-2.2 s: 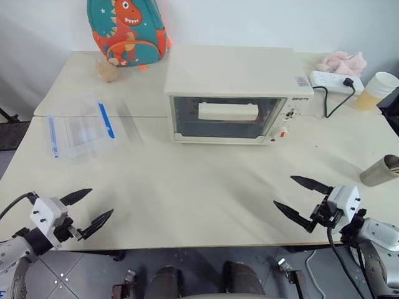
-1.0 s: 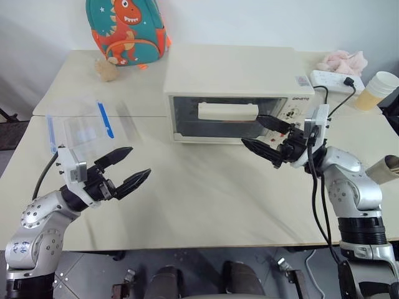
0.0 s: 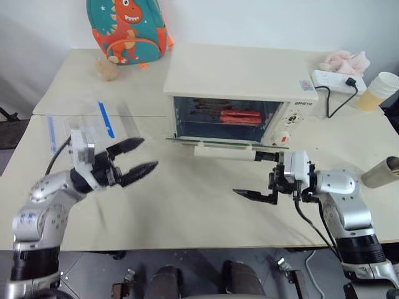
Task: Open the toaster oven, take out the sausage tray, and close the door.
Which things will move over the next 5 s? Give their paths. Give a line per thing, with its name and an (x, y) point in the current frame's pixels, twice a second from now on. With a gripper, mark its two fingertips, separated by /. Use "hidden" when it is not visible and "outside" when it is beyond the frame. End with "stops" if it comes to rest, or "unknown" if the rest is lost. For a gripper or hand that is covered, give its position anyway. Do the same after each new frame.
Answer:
glass oven door with white handle: (224, 145) (227, 145) (231, 148) (224, 160) (218, 168) (216, 168) stops
ridged metal tray: (223, 111) (225, 111) (229, 111) (226, 112) (224, 112) (221, 112) (218, 111) (217, 111) (216, 110) (214, 115) (215, 138)
red sausage on skewer: (241, 113) (243, 114) (247, 115) (244, 115) (241, 114) (238, 114) (235, 113) (235, 111) (234, 107) (233, 114) (236, 137)
red sausage on skewer: (241, 120) (243, 120) (247, 121) (244, 120) (241, 120) (238, 120) (235, 119) (235, 117) (234, 114) (234, 121) (237, 145)
left gripper: (145, 140)/(159, 162) (165, 127)/(171, 138) (185, 128)/(186, 130) (182, 155)/(183, 157) (170, 168)/(170, 170) (153, 159)/(159, 168) (149, 152)/(163, 170) (150, 149)/(163, 167) (152, 150)/(165, 168) (155, 151)/(168, 168) (151, 151)/(164, 168)
right gripper: (240, 154)/(233, 190) (243, 154)/(234, 188) (261, 160)/(251, 191) (260, 145)/(244, 177) (246, 128)/(231, 156) (222, 117)/(217, 134) (219, 119)/(216, 129) (219, 119)/(216, 128) (218, 116)/(216, 122) (217, 123)/(216, 126) (220, 150)/(221, 153)

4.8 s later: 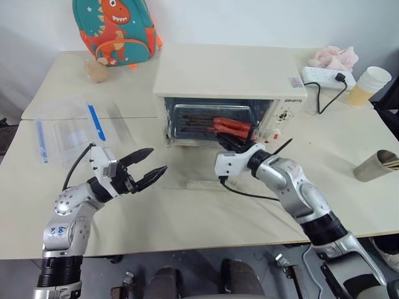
glass oven door with white handle: (212, 168) (217, 168) (217, 168) (217, 168) (217, 168) (217, 168) (217, 168) (217, 168) (217, 168) (220, 157) (226, 140)
ridged metal tray: (213, 123) (219, 161) (215, 162) (210, 165) (206, 163) (207, 160) (182, 169) (137, 171) (95, 174) (100, 176) (130, 178)
red sausage on skewer: (233, 124) (240, 156) (231, 141) (222, 139) (223, 141) (229, 148) (208, 164) (169, 162) (126, 158) (131, 160) (161, 167)
red sausage on skewer: (233, 131) (242, 166) (241, 165) (235, 166) (232, 163) (233, 164) (212, 174) (174, 169) (134, 162) (138, 165) (166, 174)
left gripper: (154, 149)/(168, 166) (146, 154)/(158, 171) (148, 168)/(157, 178) (165, 158)/(168, 162) (180, 160)/(180, 164) (185, 162)/(184, 165) (163, 170)/(163, 174) (121, 178)/(122, 181) (81, 187)/(84, 190) (86, 187)/(89, 190) (113, 185)/(115, 188)
right gripper: (216, 134)/(216, 137) (226, 173)/(227, 176) (224, 174)/(223, 176) (218, 176)/(218, 178) (216, 172)/(216, 175) (216, 166)/(216, 185) (232, 183)/(229, 213) (269, 184)/(267, 192) (274, 181)/(273, 183) (271, 179)/(270, 181) (277, 173)/(276, 175)

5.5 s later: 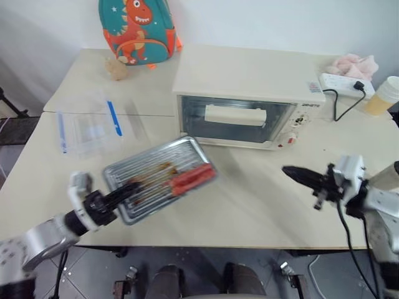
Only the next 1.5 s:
ridged metal tray: (160, 179) (217, 177) (230, 180) (228, 183)
red sausage on skewer: (190, 174) (240, 185) (252, 191) (249, 192)
red sausage on skewer: (195, 183) (242, 193) (252, 198) (250, 199)
left gripper: (140, 183)/(142, 186) (196, 175)/(195, 178) (209, 176)/(208, 179) (208, 178)/(205, 181)
right gripper: (282, 167)/(282, 169) (310, 187)/(302, 203) (311, 181)/(297, 211) (305, 181)/(292, 211)

